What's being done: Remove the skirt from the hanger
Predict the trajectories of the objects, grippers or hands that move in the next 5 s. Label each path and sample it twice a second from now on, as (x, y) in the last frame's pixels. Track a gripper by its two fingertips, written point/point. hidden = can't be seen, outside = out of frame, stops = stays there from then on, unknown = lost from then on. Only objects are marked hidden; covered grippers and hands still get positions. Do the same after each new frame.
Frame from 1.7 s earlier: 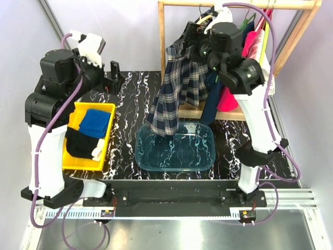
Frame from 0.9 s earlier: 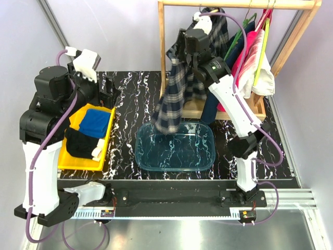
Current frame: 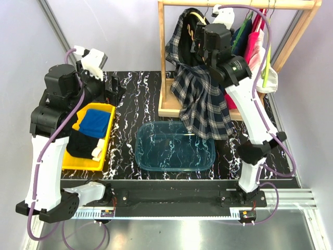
navy plaid skirt: (199, 78) (198, 78) (200, 73) (199, 73) (200, 109) (197, 124) (192, 129) (193, 129) (196, 131) (202, 136) (186, 131)
yellow wavy hanger: (203, 34) (209, 33) (211, 29) (206, 37) (200, 77) (192, 93) (183, 97) (189, 100) (194, 98) (202, 100) (198, 101)
robot's left gripper: (104, 80)/(126, 89) (100, 81)/(122, 89) (101, 81)/(122, 90) (102, 80)/(123, 89) (126, 70)/(141, 78) (148, 95)/(156, 104) (145, 78)/(157, 87) (148, 80)/(149, 81) (145, 67)/(146, 68) (141, 68)/(153, 77) (125, 63)/(133, 70)
robot's right gripper: (199, 41)/(217, 44) (210, 43)/(211, 43) (210, 39)/(212, 39) (206, 43)/(207, 43) (206, 95)/(207, 95) (199, 95)/(200, 95) (188, 103)/(190, 103) (192, 103)/(193, 103) (194, 121)/(195, 121) (212, 116)/(213, 116) (206, 109)/(206, 108)

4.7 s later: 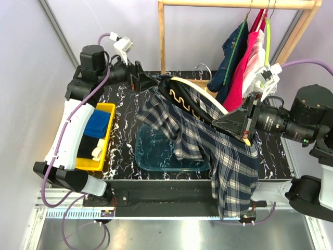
navy plaid skirt: (205, 137) (172, 126) (191, 142) (194, 128) (183, 134) (176, 130) (167, 129) (156, 125) (162, 125) (149, 120) (159, 120)
yellow wavy hanger: (207, 108) (191, 96) (188, 110) (195, 103) (183, 103) (181, 99) (182, 105) (181, 114) (193, 111) (271, 95) (278, 97)
robot's left gripper: (145, 74)/(156, 82) (112, 36)/(116, 42) (114, 42)/(114, 49) (128, 72)/(122, 69) (134, 86)/(128, 85) (132, 88)/(132, 88) (129, 83)/(129, 83) (128, 80)/(128, 80) (127, 78)/(127, 78) (122, 72)/(122, 72) (162, 88)/(162, 88)
robot's right gripper: (214, 121)/(215, 120) (198, 108)/(199, 108) (192, 117)/(192, 117) (203, 112)/(204, 111) (190, 110)/(190, 109) (189, 107)/(190, 106) (187, 105)/(188, 105) (184, 110)/(184, 110) (210, 101)/(210, 101) (295, 108)/(295, 108) (264, 91)/(264, 91)

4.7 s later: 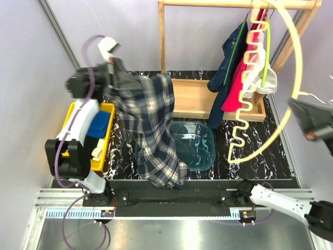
navy plaid skirt: (150, 128) (165, 114) (163, 105) (149, 101) (167, 107) (168, 141) stops
yellow wavy hanger: (268, 84) (286, 106) (290, 118) (280, 122) (251, 136) (238, 154) (235, 166) stops
robot's left gripper: (142, 86)/(142, 86) (160, 63)/(160, 63) (142, 40)/(142, 41) (150, 40)/(150, 41) (162, 74)/(162, 74) (157, 124)/(160, 135) (155, 113)/(159, 128) (167, 141)/(167, 153) (180, 130)/(185, 139) (138, 66)/(149, 82) (123, 80)/(133, 92)
robot's right gripper: (287, 97)/(287, 97) (286, 112)/(286, 112) (323, 129)/(323, 129) (296, 127)/(296, 127) (256, 139)/(256, 139) (246, 139)/(253, 148) (240, 141)/(245, 149) (219, 110)/(227, 117) (245, 53)/(253, 61) (209, 36)/(220, 40) (224, 31)/(235, 35)

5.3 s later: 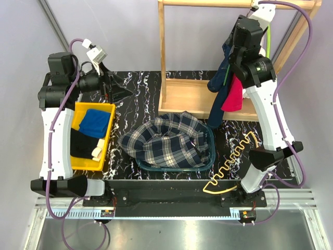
blue denim skirt: (227, 72) (225, 72) (220, 75) stops
robot's left gripper: (124, 81)/(133, 92) (124, 82)/(133, 94) (126, 86)/(135, 97) (127, 92)/(135, 103) (125, 91)/(134, 102) (126, 91)/(134, 102) (125, 91)/(134, 101) (124, 91)/(133, 101) (125, 93)/(133, 103) stops
robot's right gripper: (238, 33)/(249, 37) (232, 34)/(242, 38) (233, 25)/(243, 30) (223, 19)/(232, 23) (224, 32)/(232, 36) (237, 27)/(245, 32) (239, 25)/(247, 30) (239, 29)/(246, 35) (243, 29)/(250, 34) (231, 31)/(237, 36) (243, 35)/(250, 40)

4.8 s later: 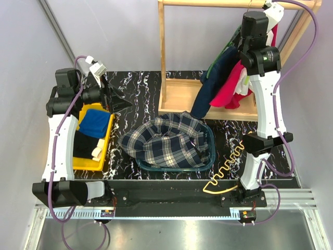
robot's left gripper: (124, 94)/(132, 103) (125, 95)/(133, 105) (125, 97)/(133, 106) (126, 98)/(133, 107) (125, 99)/(132, 108) (125, 99)/(132, 108) (125, 100)/(132, 109) (125, 101)/(132, 110) (124, 102)/(132, 111) (125, 101)/(132, 110) (128, 93)/(134, 101)
robot's right gripper: (240, 34)/(248, 39) (239, 35)/(246, 40) (243, 32)/(249, 37) (227, 27)/(233, 31) (225, 31)/(231, 35) (233, 26)/(248, 36) (225, 30)/(238, 39) (230, 36)/(243, 44) (240, 37)/(240, 37) (242, 32)/(242, 32) (228, 35)/(228, 35)

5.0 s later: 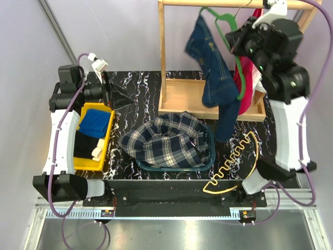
blue denim skirt: (216, 77) (207, 105) (207, 115) (205, 116) (201, 116) (172, 95) (108, 87) (150, 103) (173, 128) (176, 137) (178, 142)
dark green hanger: (229, 46) (218, 68) (213, 77) (212, 78) (211, 82) (213, 96) (244, 132) (262, 154) (263, 157) (250, 164) (239, 171)
robot's left gripper: (128, 93)/(134, 101) (135, 84)/(139, 91) (150, 84)/(149, 91) (165, 87)/(163, 93) (171, 86)/(171, 86) (143, 63)/(143, 63) (86, 24)/(86, 24) (146, 64)/(146, 65) (164, 99)/(164, 99) (157, 109)/(158, 110) (173, 124)/(174, 130)
robot's right gripper: (228, 35)/(228, 35) (217, 67)/(217, 67) (211, 70)/(211, 70) (211, 68)/(211, 68) (211, 76)/(211, 76) (221, 96)/(221, 96) (248, 126)/(248, 126) (273, 146)/(273, 146) (270, 151)/(270, 151) (257, 154)/(257, 155) (248, 141)/(261, 158)

